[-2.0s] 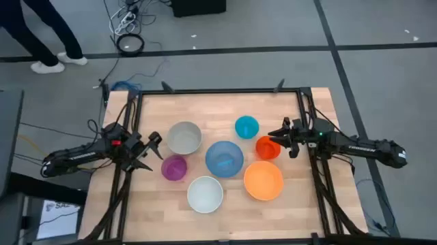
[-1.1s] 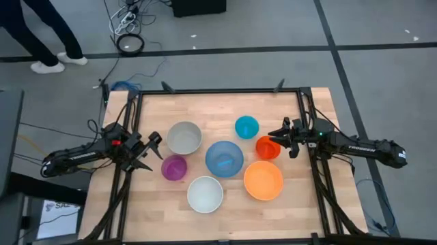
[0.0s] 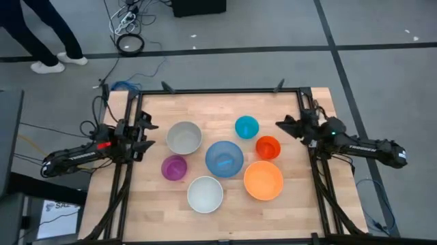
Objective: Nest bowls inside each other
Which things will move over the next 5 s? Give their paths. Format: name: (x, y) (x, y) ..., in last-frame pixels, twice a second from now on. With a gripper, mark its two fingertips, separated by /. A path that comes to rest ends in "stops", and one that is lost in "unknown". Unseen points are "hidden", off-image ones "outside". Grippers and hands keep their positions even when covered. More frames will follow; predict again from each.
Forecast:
robot's left gripper: (157, 128)/(154, 142) (133, 120)/(127, 134) (161, 120)/(152, 127) (148, 103)/(135, 115) (125, 95)/(110, 109) (125, 92)/(107, 103) (154, 96)/(139, 98) (178, 103)/(167, 102) (181, 109)/(181, 110) (170, 119)/(172, 122) (176, 124)/(178, 127)
robot's right gripper: (280, 124)/(278, 122) (293, 108)/(290, 104) (268, 105)/(269, 103) (261, 111)/(262, 109) (250, 108)/(251, 106) (246, 107)/(247, 106) (246, 107)/(246, 105) (244, 101)/(245, 99) (264, 111)/(265, 110) (284, 139)/(287, 135) (283, 166)/(289, 161)

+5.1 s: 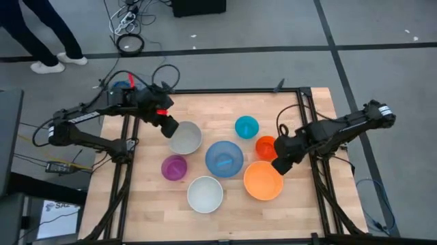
large orange bowl: (264, 180) (264, 180) (264, 180) (262, 181) (252, 175) (234, 158) (228, 158) (225, 161) stops
robot's left gripper: (176, 123)/(178, 126) (177, 123)/(179, 126) (177, 123)/(179, 125) (178, 122)/(181, 124) (183, 118)/(186, 121) (189, 106)/(192, 108) (187, 103)/(189, 105) (185, 102)/(187, 104) (164, 125)/(167, 127) (168, 133)/(172, 136) (166, 131)/(171, 134)
robot's right gripper: (280, 169)/(286, 164) (275, 173)/(281, 169) (271, 174)/(277, 171) (273, 173)/(273, 172) (263, 171)/(263, 171) (241, 145)/(241, 145) (234, 147)/(234, 146) (235, 140)/(239, 136) (254, 114)/(258, 110) (250, 122)/(255, 119) (242, 136)/(246, 132)

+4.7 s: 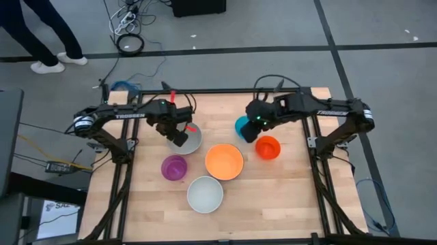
gray bowl: (184, 137) (184, 137) (192, 132) (200, 126) (208, 120) (215, 137) (221, 155) (223, 159) (224, 160) stops
small purple bowl: (174, 167) (174, 167) (170, 176) (165, 185) (160, 194) stops
robot's left gripper: (168, 134)/(172, 137) (166, 129)/(173, 133) (164, 140)/(171, 143) (178, 135)/(178, 135) (197, 112)/(197, 113) (203, 132)/(203, 132) (208, 140)/(212, 143) (208, 139)/(212, 143) (208, 148)/(213, 152) (210, 147)/(215, 151) (216, 146)/(221, 149)
robot's right gripper: (247, 129)/(251, 125) (241, 135)/(245, 131) (241, 135)/(245, 131) (241, 134)/(245, 130) (241, 134)/(246, 130) (257, 119)/(263, 116) (263, 117)/(268, 113) (259, 122)/(265, 118) (257, 126)/(262, 122) stops

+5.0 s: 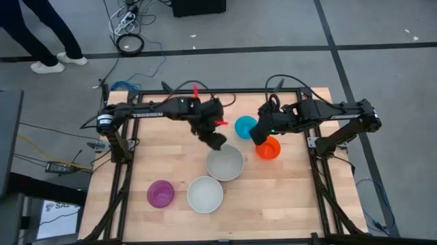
small teal bowl: (247, 127) (247, 127) (247, 127) (247, 127) (249, 128) (248, 135) (237, 148) (229, 157) (227, 159) (225, 161) (225, 162)
robot's left gripper: (216, 146)/(221, 149) (198, 113)/(201, 119) (180, 113)/(184, 119) (180, 111)/(184, 117) (179, 110)/(184, 116) (178, 108)/(183, 114) (169, 106)/(173, 111) (160, 105)/(165, 108) (159, 103)/(164, 107) (158, 117)/(163, 121) (146, 149)/(151, 153)
robot's right gripper: (257, 126)/(262, 122) (258, 121)/(263, 118) (255, 130)/(259, 127) (241, 139)/(245, 135) (243, 142)/(246, 138) (246, 131)/(246, 131) (233, 155)/(233, 155) (225, 170)/(225, 169) (223, 169)/(224, 163) (224, 166)/(225, 161) (227, 160)/(230, 154)

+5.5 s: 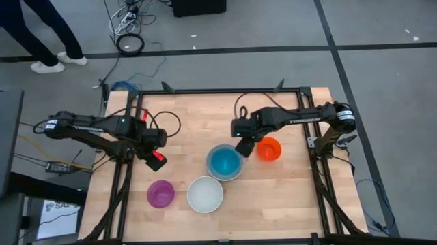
small teal bowl: (225, 162) (225, 162) (225, 162) (225, 162) (224, 162) (225, 162) (224, 164) (224, 166) (223, 158) (228, 123) (229, 122)
robot's left gripper: (152, 162)/(157, 166) (154, 161)/(159, 165) (160, 160)/(165, 164) (166, 160)/(170, 164) (182, 159)/(185, 162) (182, 159)/(186, 162) (183, 158)/(186, 161) (183, 158)/(186, 161) (183, 158)/(186, 161) (189, 155)/(192, 158) (190, 154)/(193, 157)
robot's right gripper: (247, 143)/(251, 137) (264, 139)/(269, 133) (265, 147)/(270, 141) (260, 151)/(264, 145) (233, 159)/(236, 154) (233, 162)/(236, 156) (232, 165)/(236, 158) (233, 163)/(233, 162) (227, 147)/(227, 147) (234, 116)/(234, 116) (234, 115)/(236, 113)

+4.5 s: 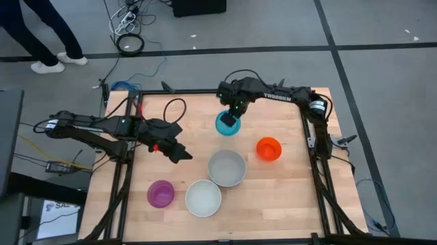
white bowl: (203, 198) (203, 198) (203, 198) (203, 198) (203, 198) (203, 198) (208, 189) (218, 160) (225, 160) (227, 165) (227, 165)
robot's left gripper: (189, 155)/(192, 158) (190, 154)/(193, 157) (190, 154)/(193, 157) (179, 173)/(182, 177) (186, 183)/(191, 186) (191, 185)/(197, 188) (199, 185)/(200, 185) (204, 148)/(205, 149) (211, 150)/(213, 151) (212, 153)/(215, 155) (203, 133)/(206, 136)
robot's right gripper: (234, 116)/(234, 116) (234, 115)/(236, 113) (233, 121)/(235, 119) (236, 133)/(239, 128) (262, 123)/(265, 119) (263, 124)/(266, 119) (262, 122)/(265, 118) (258, 118)/(262, 114) (258, 119)/(262, 115) (260, 120)/(264, 116) (264, 148)/(267, 143)

